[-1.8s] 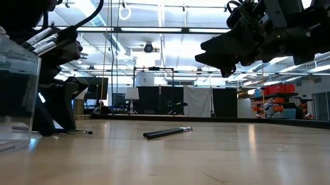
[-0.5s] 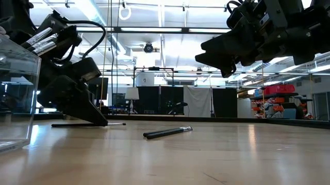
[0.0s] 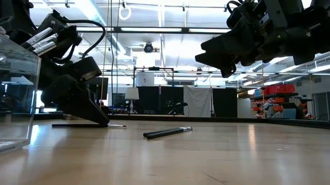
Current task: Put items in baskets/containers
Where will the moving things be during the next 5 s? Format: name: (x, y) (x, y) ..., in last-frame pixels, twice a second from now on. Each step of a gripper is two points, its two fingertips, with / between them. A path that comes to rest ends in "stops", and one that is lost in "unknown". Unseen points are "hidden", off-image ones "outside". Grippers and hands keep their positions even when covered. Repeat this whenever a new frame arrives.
thin black makeup brush: (89, 126) (90, 126) (99, 120) (113, 111) (127, 96) (140, 78) (154, 60) (158, 72) (160, 76) (157, 50) (154, 24)
robot's left gripper: (109, 121)/(107, 122) (107, 132)/(105, 134) (99, 139)/(99, 139) (114, 122)/(114, 122) (160, 78)/(160, 78) (177, 52)/(177, 51) (177, 53)/(177, 52) (176, 58)/(176, 55) (178, 82)/(179, 82) (179, 82)/(180, 83) (180, 78)/(180, 78)
robot's right gripper: (201, 48)/(195, 58) (201, 49)/(196, 59) (201, 48)/(196, 59) (204, 52)/(198, 63) (201, 81)/(198, 84) (179, 53)/(179, 55) (180, 53)/(180, 53) (182, 58)/(182, 58) (188, 81)/(188, 81) (184, 77)/(184, 77) (185, 61)/(186, 62)

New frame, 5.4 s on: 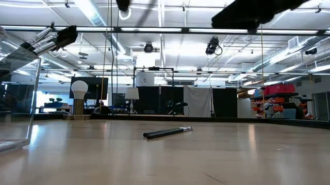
robot's left gripper: outside outside outside outside (61, 5)/outside outside (168, 67)/(173, 63) (168, 93)/(177, 89) (161, 117)/(170, 118) (155, 117)/(164, 118) (152, 120)/(161, 122)
robot's right gripper: (211, 21)/(211, 25) (224, 20)/(223, 26) (225, 10)/(223, 17) (225, 10)/(223, 17) (227, 9)/(224, 16) (228, 25)/(225, 31) (232, 44)/(229, 49) (231, 40)/(228, 45) (230, 35)/(227, 41) stops

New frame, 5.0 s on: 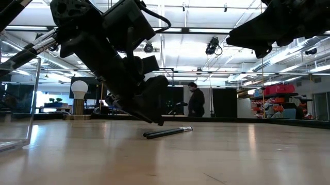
fine-tipped black makeup brush: (166, 132) (167, 132) (169, 132) (169, 132) (169, 132) (168, 132) (158, 131) (136, 128) stops
flat-tipped black makeup brush: (170, 133) (171, 133) (173, 133) (175, 133) (175, 133) (176, 133) (180, 134) stops
robot's left gripper: (152, 120)/(161, 122) (157, 117)/(167, 117) (163, 130)/(173, 130) (167, 118)/(177, 117) (169, 120)/(179, 119) (172, 127)/(182, 127) (165, 131)/(175, 132) (148, 125)/(155, 130) (154, 126)/(159, 129) (140, 132)/(144, 136) (136, 138)/(137, 139)

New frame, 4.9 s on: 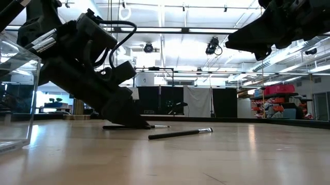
fine-tipped black makeup brush: (136, 127) (136, 127) (149, 102) (162, 77) (169, 65) (173, 62) (181, 65) (197, 76) (200, 79) (201, 79) (204, 79)
robot's left gripper: (136, 137)/(138, 139) (136, 139)/(136, 140) (150, 126)/(150, 126) (171, 80)/(171, 79) (184, 52)/(185, 51) (186, 51)/(186, 50) (184, 58)/(186, 53) (198, 83)/(207, 84) (205, 77)/(213, 79) (210, 70)/(214, 70) (214, 68)/(215, 68)
robot's right gripper: (228, 39)/(226, 44) (228, 39)/(226, 45) (229, 40)/(226, 45) (227, 58)/(224, 62) (200, 51)/(200, 59) (191, 41)/(192, 44) (197, 50)/(197, 50) (203, 59)/(203, 59) (205, 61)/(205, 61) (205, 60)/(205, 61) (207, 50)/(207, 53)

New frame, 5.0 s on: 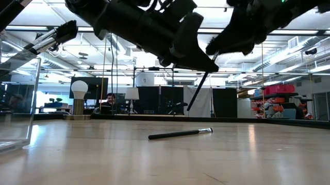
fine-tipped black makeup brush: (204, 79) (187, 2) hidden hidden hidden (38, 23) (25, 41) (19, 51) stops
robot's left gripper: (214, 68)/(215, 68) outside outside outside outside (59, 30)/(60, 28) (60, 36)/(61, 31) (70, 23)/(73, 7) (153, 37)/(160, 33) (197, 99)/(209, 98) (197, 111)/(213, 109)
robot's right gripper: (207, 50)/(207, 53) (228, 2)/(225, 11) (232, 17)/(229, 24) (231, 11)/(228, 19) (232, 8)/(229, 17) (233, 9)/(229, 18) (233, 9)/(229, 17) (234, 9)/(229, 18) (232, 34)/(230, 39) (250, 46)/(247, 52) (250, 45)/(247, 51)

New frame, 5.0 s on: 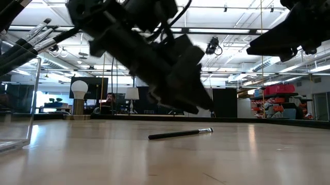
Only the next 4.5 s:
flat-tipped black makeup brush: (180, 134) (180, 134) (175, 131) (172, 129) (171, 129) (171, 129) (169, 129) (169, 128) (168, 119) (183, 62)
robot's left gripper: (197, 111)/(213, 109) (183, 130)/(193, 132) (178, 135)/(182, 136) (181, 131)/(182, 132) (182, 129)/(183, 131) (188, 123)/(191, 125) (193, 137)/(195, 139) (189, 142)/(189, 143) (193, 121)/(193, 121) (210, 56)/(211, 56)
robot's right gripper: (250, 45)/(247, 51) (250, 42)/(247, 49) (250, 42)/(247, 48) (249, 40)/(246, 47) (249, 40)/(246, 46) (249, 40)/(246, 46) (249, 40)/(246, 46) (249, 40)/(246, 46) (249, 41)/(246, 47) (247, 67)/(244, 71)

